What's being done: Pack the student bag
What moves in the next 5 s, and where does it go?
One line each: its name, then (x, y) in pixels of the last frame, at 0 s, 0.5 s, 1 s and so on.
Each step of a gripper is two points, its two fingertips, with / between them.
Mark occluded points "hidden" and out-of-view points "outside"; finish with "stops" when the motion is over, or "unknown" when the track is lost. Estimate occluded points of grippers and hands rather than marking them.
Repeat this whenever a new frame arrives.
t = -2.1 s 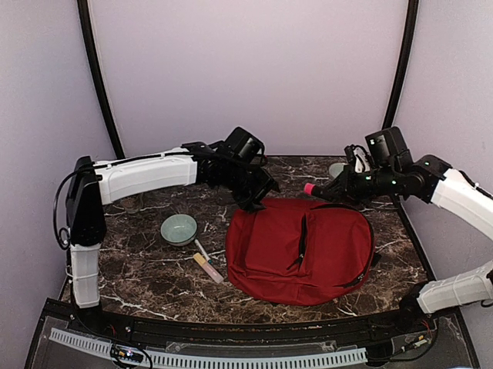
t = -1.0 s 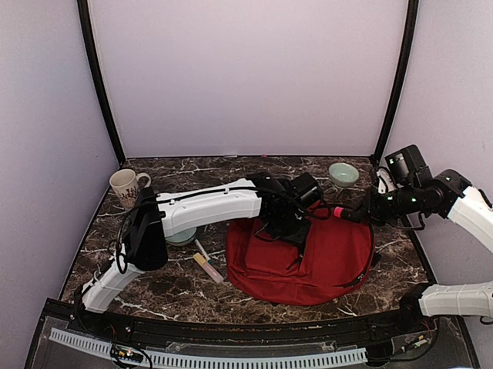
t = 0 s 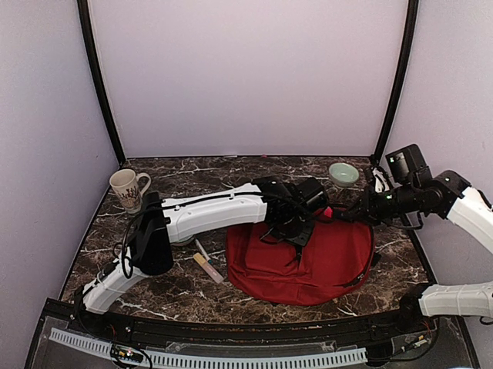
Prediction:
black marker with pink cap: (338, 214) (319, 227) hidden hidden hidden hidden hidden hidden hidden hidden hidden
robot's left gripper: (295, 238)/(295, 238) (296, 234)/(297, 234) (297, 232)/(297, 233) (301, 230)/(301, 230) (301, 227)/(301, 227) (295, 227)/(296, 227) (294, 231)/(294, 231) (284, 235)/(284, 235) (280, 234)/(281, 234) stops
robot's right gripper: (346, 214)/(348, 215) (328, 228)/(330, 230) (315, 237)/(317, 239) (305, 228)/(307, 230) (294, 216)/(295, 218) (287, 216)/(292, 223) (299, 216)/(308, 222) (307, 225)/(320, 230) (293, 223)/(308, 226) (288, 225)/(301, 228) (296, 228)/(300, 228)

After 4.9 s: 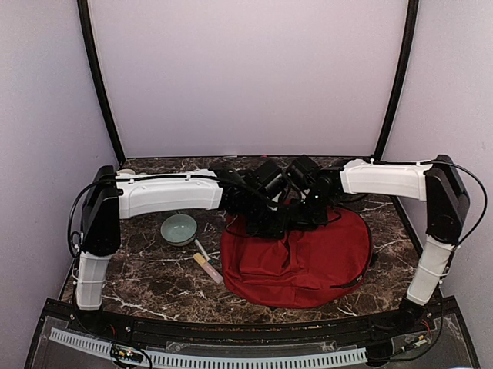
red backpack: (295, 254) (296, 255) (297, 256) (298, 257) (298, 257) (298, 257) (298, 257) (298, 257) (299, 258) (303, 260) (303, 260)
robot's left gripper: (282, 237)/(283, 237) (282, 239)/(283, 239) (283, 239)/(284, 239) (282, 243)/(282, 243) (286, 245)/(287, 245) (294, 246)/(294, 246) (294, 250)/(294, 250) (294, 251)/(295, 251) (298, 249)/(298, 249) (304, 247)/(305, 247) (297, 247)/(298, 247)
robot's right gripper: (295, 228)/(300, 228) (301, 223)/(301, 223) (307, 238)/(307, 238) (315, 232)/(315, 232) (318, 227)/(324, 229) (312, 222)/(327, 229) (300, 232)/(316, 238) (302, 243)/(302, 243) (312, 242)/(312, 242) (319, 240)/(319, 241) (320, 239)/(324, 240)

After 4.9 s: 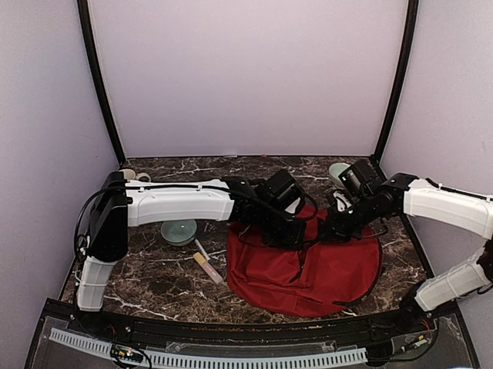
robot's left gripper: (300, 246)/(300, 246) (286, 247)/(287, 247) (279, 243)/(281, 243) (264, 238)/(281, 241) (227, 229)/(250, 231) (190, 246)/(226, 247) (169, 266)/(202, 257) (180, 272)/(201, 256) (188, 266)/(203, 252) (194, 265)/(202, 257) (192, 266)/(201, 260)
robot's right gripper: (319, 238)/(322, 240) (327, 249)/(328, 249) (323, 246)/(326, 247) (320, 240)/(324, 241) (319, 230)/(326, 231) (330, 208)/(341, 209) (333, 179)/(355, 184) (346, 182)/(368, 188) (349, 184)/(372, 191) stops

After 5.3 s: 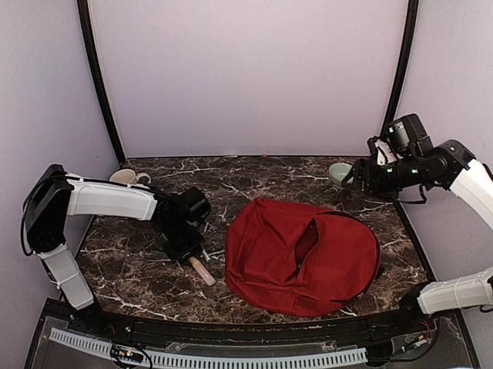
pale pink highlighter with yellow cap: (201, 271) (205, 243) (221, 221) (244, 204) (258, 192) (267, 189) (295, 199) (313, 231) (316, 244) (315, 248) (311, 245)
robot's left gripper: (190, 263)/(197, 258) (185, 237)/(190, 230) (222, 215)/(225, 206) (245, 194)/(247, 186) (248, 193)/(250, 184) (229, 197)/(236, 168) (198, 198)/(219, 183) (186, 190)/(217, 186) (200, 188)/(227, 185) (202, 188)/(228, 185) (203, 184)/(229, 180)
robot's right gripper: (343, 183)/(364, 192) (317, 173)/(336, 182) (276, 193)/(293, 196) (268, 199)/(283, 201) (265, 198)/(269, 198) (267, 196)/(270, 197) (314, 195)/(318, 196) (317, 242)/(321, 242) (319, 250)/(323, 250) (319, 254)/(323, 254) (314, 246)/(318, 246)

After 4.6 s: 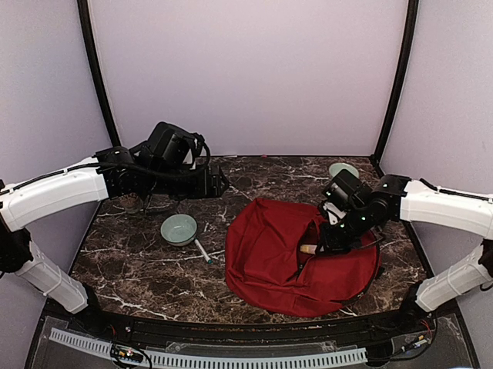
pale pink highlighter with yellow cap: (315, 249) (310, 244) (304, 239) hidden hidden hidden hidden hidden hidden hidden hidden
robot's left gripper: (202, 188)/(228, 185) (204, 184)/(230, 180) (205, 184)/(231, 181) (206, 187)/(232, 184) (201, 193)/(228, 190) (197, 203)/(225, 199) (195, 219)/(224, 218) (200, 227)/(228, 225) (192, 244)/(220, 240) (195, 251)/(219, 246) (195, 254)/(211, 246)
robot's right gripper: (318, 253)/(322, 253) (313, 246)/(317, 246) (307, 241)/(310, 241) (298, 243)/(301, 243) (288, 252)/(299, 250) (291, 256)/(300, 253) (321, 251)/(329, 249) (310, 246)/(322, 245) (298, 255)/(310, 254) (309, 259)/(309, 259) (319, 264)/(319, 264)

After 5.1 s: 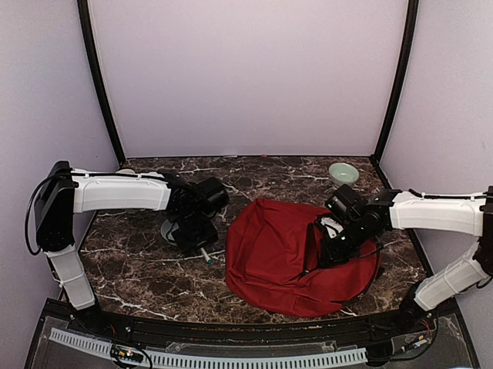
white pen with teal cap: (203, 251) (204, 251) hidden hidden hidden (243, 187) (267, 190) (286, 203) (292, 221) (302, 217) (313, 210)
robot's left gripper: (194, 255)/(209, 246) (206, 260)/(216, 253) (209, 257)/(212, 255) (216, 251)/(219, 249) (227, 233)/(230, 232) (241, 210)/(244, 210) (261, 206)/(264, 207) (271, 219)/(272, 223) (268, 227)/(268, 231) (283, 219)/(283, 223) (292, 218)/(292, 222)
robot's right gripper: (320, 266)/(320, 266) (324, 265)/(327, 264) (332, 254)/(336, 254) (337, 229)/(342, 228) (344, 210)/(353, 209) (347, 198)/(358, 198) (340, 203)/(354, 204) (332, 201)/(348, 211) (325, 207)/(339, 224) (311, 207)/(322, 220) (313, 210)/(315, 212)

